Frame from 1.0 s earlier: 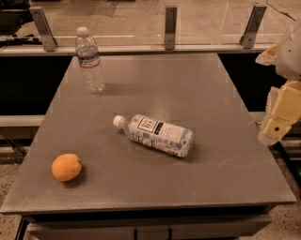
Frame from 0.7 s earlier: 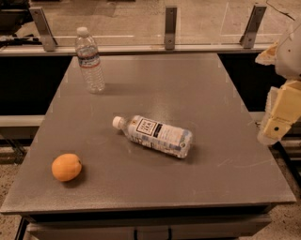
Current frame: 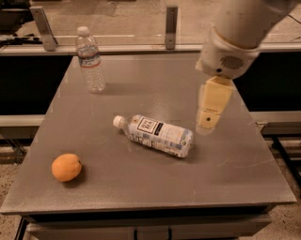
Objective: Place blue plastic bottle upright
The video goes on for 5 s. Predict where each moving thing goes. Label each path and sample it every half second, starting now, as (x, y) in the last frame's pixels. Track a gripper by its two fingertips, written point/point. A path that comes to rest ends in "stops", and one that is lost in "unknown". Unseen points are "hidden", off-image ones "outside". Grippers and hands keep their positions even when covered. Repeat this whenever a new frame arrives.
plastic bottle with blue and white tea label: (156, 136) (156, 136) (156, 136) (156, 136) (156, 136) (156, 136) (156, 136) (156, 135) (158, 134) (158, 122) (163, 102)
robot gripper with yellow fingers: (204, 132)/(198, 66) (160, 131)/(159, 70) (134, 135)/(139, 75) (129, 139)/(136, 79) (125, 146)/(133, 86) (121, 153)/(130, 94) (124, 155)/(139, 97) (133, 151)/(146, 106) (140, 143)/(148, 121) (142, 131)/(150, 108) (147, 110)/(154, 88)

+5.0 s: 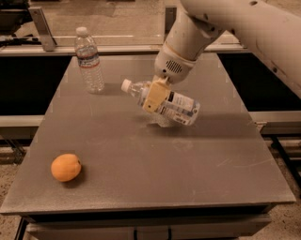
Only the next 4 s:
plastic bottle with blue and white tea label: (163, 102) (166, 85) (172, 70) (178, 71) (183, 77) (184, 83) (185, 89) stops
robot gripper with yellow fingers: (147, 110)/(154, 88) (152, 90)/(160, 70) (159, 75)/(166, 57) (168, 76)/(173, 59) (174, 82)/(178, 66) (175, 90)/(180, 73) (175, 97)/(181, 81) (182, 106)/(188, 68) (191, 101)/(190, 56)

